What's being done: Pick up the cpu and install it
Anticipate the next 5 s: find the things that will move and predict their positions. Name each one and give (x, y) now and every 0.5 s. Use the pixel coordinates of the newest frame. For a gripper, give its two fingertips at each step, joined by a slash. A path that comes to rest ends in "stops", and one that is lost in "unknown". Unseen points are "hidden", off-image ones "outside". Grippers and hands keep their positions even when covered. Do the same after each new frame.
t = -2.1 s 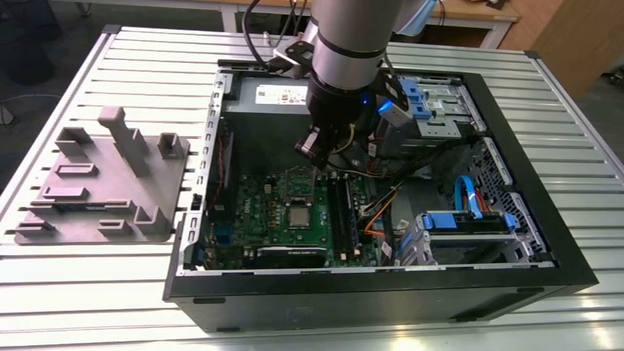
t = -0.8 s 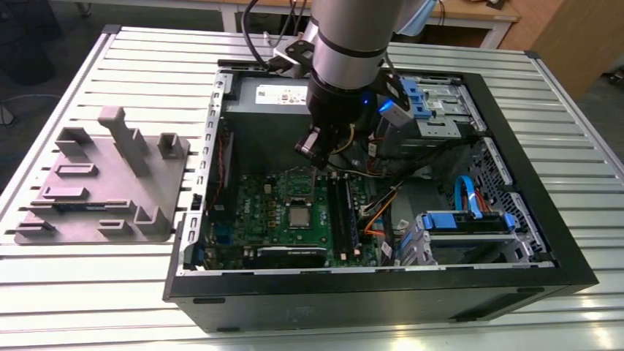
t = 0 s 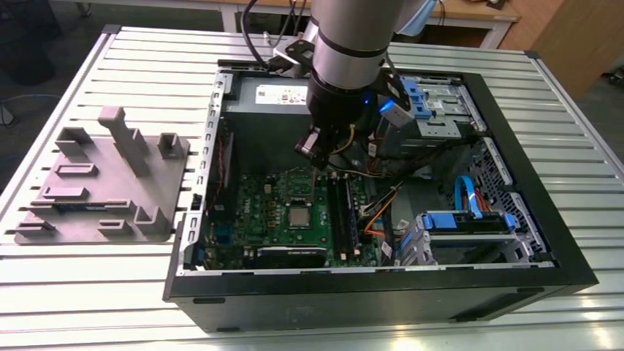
metal CPU socket load plate: (299, 185) (299, 186) (299, 186) (299, 186) (299, 186) (299, 187) (299, 187) (299, 188) (299, 190) (299, 194) (298, 207)
gripper: (323, 169)/(323, 169) (323, 169)/(323, 169) (323, 170)/(323, 170) (323, 170)/(323, 170) (323, 170)/(323, 171) (323, 171)/(323, 171) (323, 172)/(323, 173) (324, 175)/(324, 175) (323, 178)/(323, 178) (323, 181)/(323, 181) (323, 185)/(323, 185)

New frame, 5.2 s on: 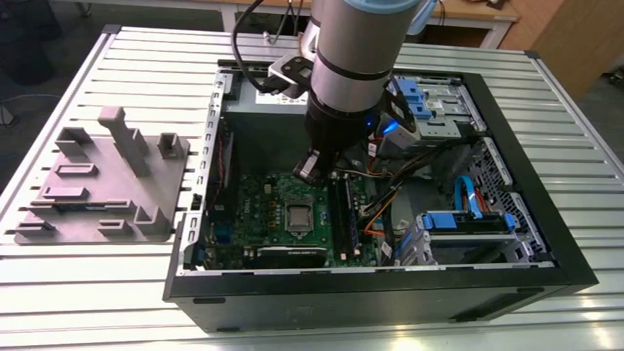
gripper: (323, 187)/(323, 187) (323, 190)/(323, 190) (323, 190)/(323, 190) (322, 190)/(322, 190) (319, 192)/(319, 192) (316, 195)/(316, 195) (314, 199)/(314, 200) stops

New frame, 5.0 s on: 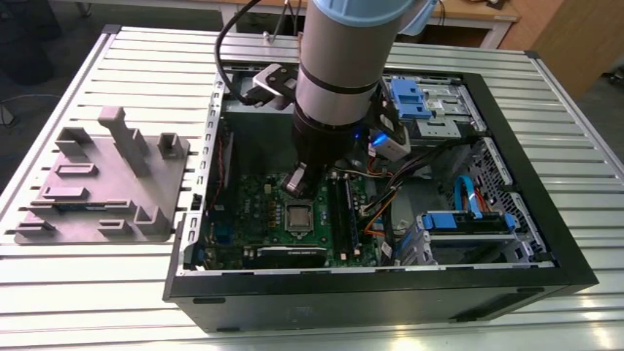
gripper: (313, 201)/(313, 201) (313, 196)/(313, 196) (314, 193)/(314, 193) (316, 189)/(316, 189) (320, 186)/(320, 186) (323, 181)/(323, 181) (325, 176)/(325, 176) (325, 172)/(325, 172) stops

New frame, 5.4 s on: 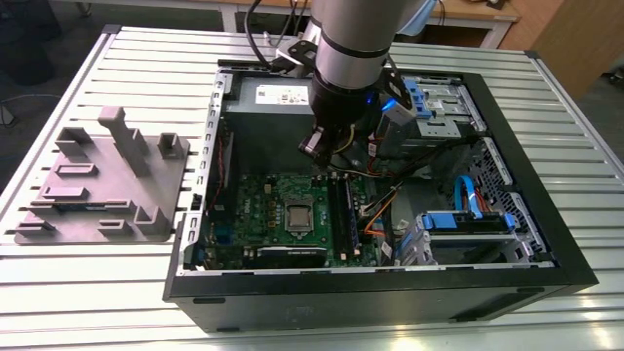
gripper: (326, 167)/(326, 168) (325, 169)/(325, 169) (325, 171)/(325, 171) (323, 175)/(323, 175) (321, 182)/(321, 182) (321, 189)/(321, 189) (321, 191)/(321, 191) (321, 192)/(321, 192) stops

